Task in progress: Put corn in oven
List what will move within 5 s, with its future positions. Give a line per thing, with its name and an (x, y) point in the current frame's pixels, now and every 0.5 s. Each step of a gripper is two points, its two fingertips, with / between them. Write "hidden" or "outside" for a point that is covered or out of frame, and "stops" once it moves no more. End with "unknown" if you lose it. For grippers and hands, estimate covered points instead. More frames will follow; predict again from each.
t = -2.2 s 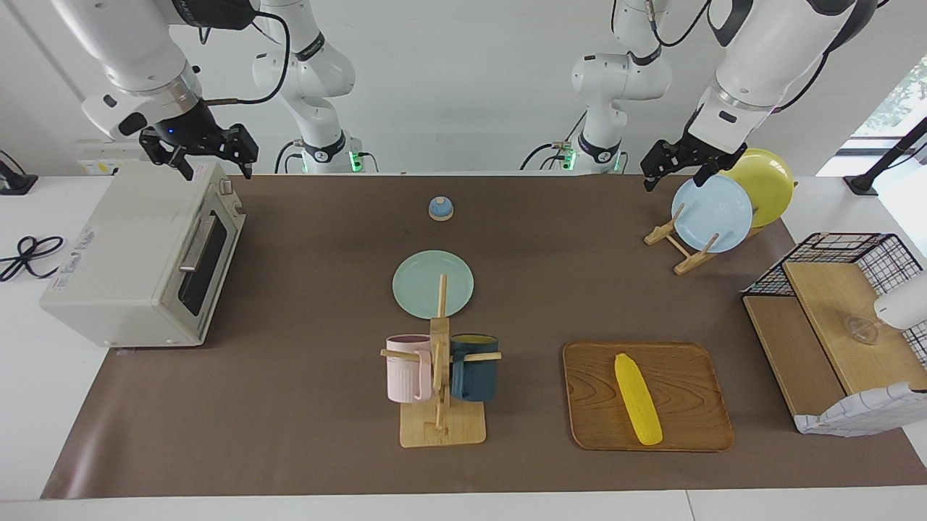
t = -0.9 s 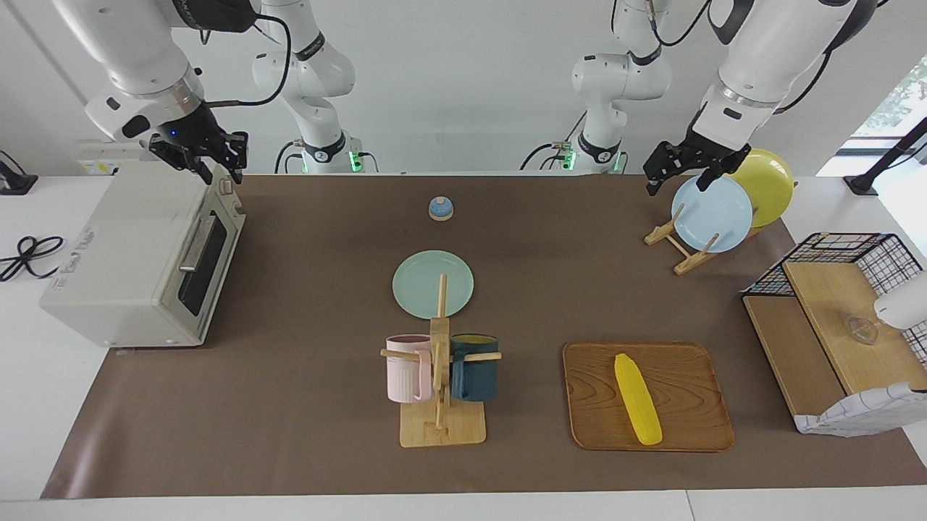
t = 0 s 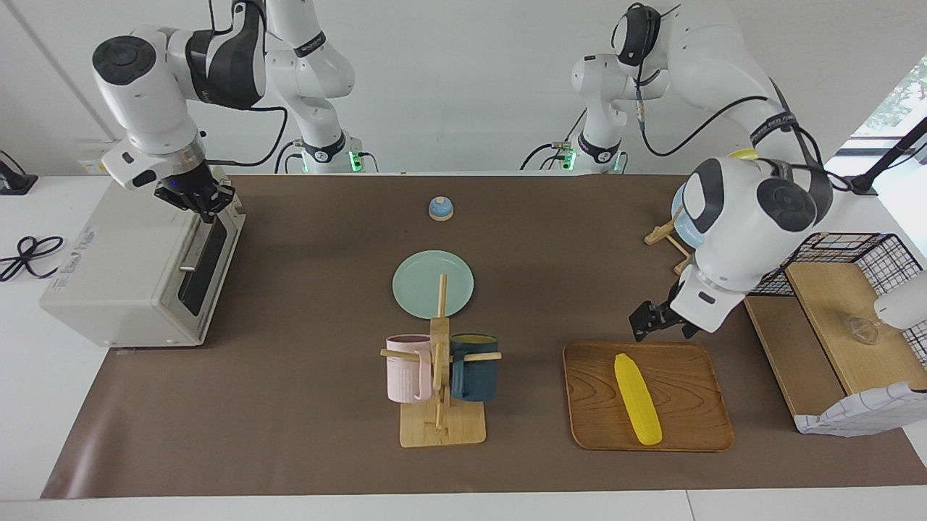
yellow corn cob: (639, 398) (639, 398) (639, 398) (639, 398) (639, 398) (640, 387) (622, 335) (549, 291) (468, 266) (438, 276) (436, 281)
toaster oven door: (206, 263) (206, 263) (206, 263) (212, 267) (231, 280) (244, 289) (249, 289) stops
robot's left gripper: (643, 336)/(688, 332) (639, 387)/(683, 382) (628, 394)/(671, 390) (627, 401)/(669, 398) (629, 408)/(662, 405) (632, 408)/(656, 406) (624, 349)/(649, 344) (511, 266)/(535, 263) (436, 253)/(458, 253) (424, 276)/(446, 276) (420, 279)/(445, 279)
robot's right gripper: (207, 219)/(207, 219) (205, 228)/(205, 228) (197, 230)/(198, 230) (208, 233)/(208, 233) (264, 257)/(265, 256) (289, 282)/(290, 282) (295, 282)/(295, 282) (320, 282)/(320, 282) (309, 282)/(339, 280) (300, 278)/(340, 275) (301, 278)/(340, 275)

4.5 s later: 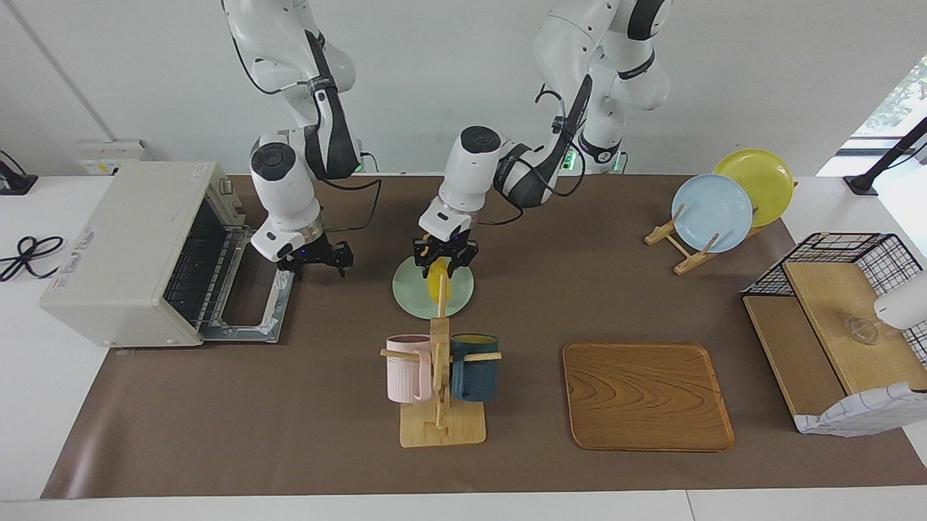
yellow corn cob: (437, 278) (436, 281) (435, 284) (435, 284) (435, 284) (435, 284) (434, 284) (405, 276) (332, 262) (250, 258) (205, 264)
light green plate: (433, 284) (433, 284) (433, 284) (433, 284) (433, 284) (433, 284) (433, 284) (409, 277) (343, 263) (260, 255) (214, 262)
robot's left gripper: (424, 277)/(445, 277) (420, 279)/(446, 279) (444, 284)/(482, 281) (560, 271)/(601, 264) (628, 227)/(672, 223) (638, 204)/(683, 199) (650, 196)/(696, 192) stops
robot's right gripper: (300, 278)/(340, 275) (301, 278)/(340, 275) (301, 278)/(341, 276) (311, 276)/(351, 272) (385, 259)/(426, 257) (459, 271)/(496, 271) (459, 277)/(480, 277) (455, 270)/(455, 270) (382, 257)/(384, 257) (291, 249)/(292, 249) (251, 258)/(253, 258)

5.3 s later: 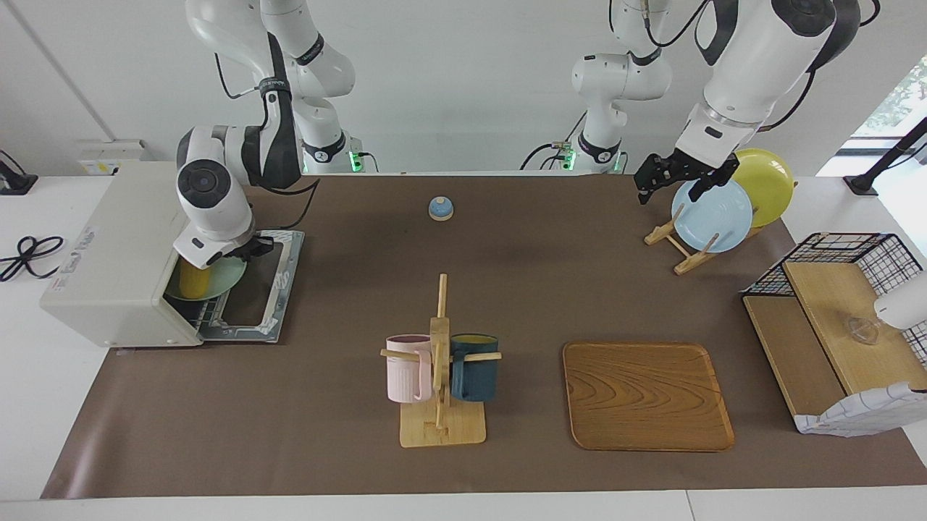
toaster oven door: (253, 285) (253, 285) (253, 285) (253, 285) (253, 285) (253, 285) (252, 285) (241, 285) (222, 274) (207, 265) (206, 263)
robot's right gripper: (244, 258)/(245, 258) (237, 258)/(255, 258) (246, 259)/(286, 255) (296, 281)/(298, 281) (302, 287)/(303, 287) (299, 286)/(299, 286) (295, 285)/(296, 285) (284, 270)/(285, 270) (222, 241)/(223, 241) (202, 236)/(203, 236) (179, 189)/(194, 187)

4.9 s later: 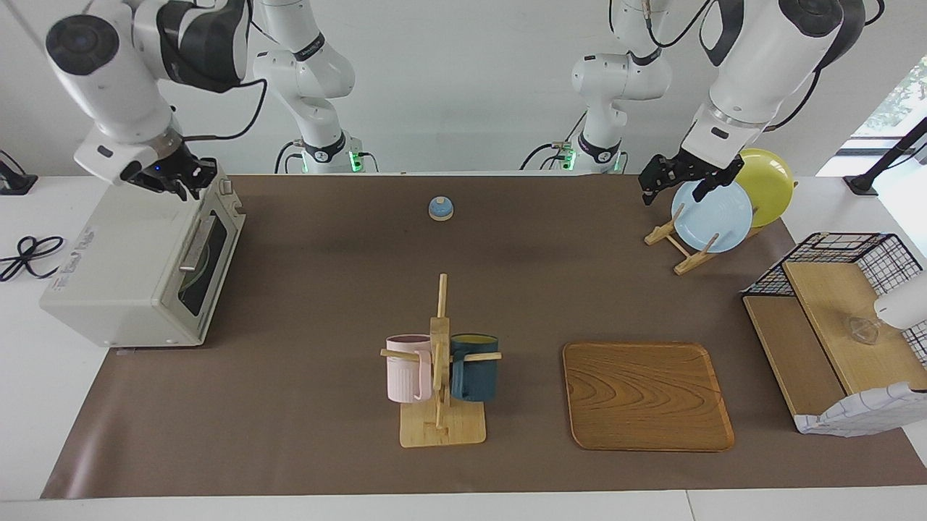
robot's right gripper: (184, 197)/(193, 196) (166, 181)/(217, 175) (178, 182)/(233, 176) (179, 180)/(235, 175) (181, 178)/(236, 174) (185, 177)/(240, 173) (183, 177)/(238, 173) (184, 176)/(239, 173) (189, 175)/(244, 172) (186, 180)/(241, 177) (188, 184)/(242, 183)

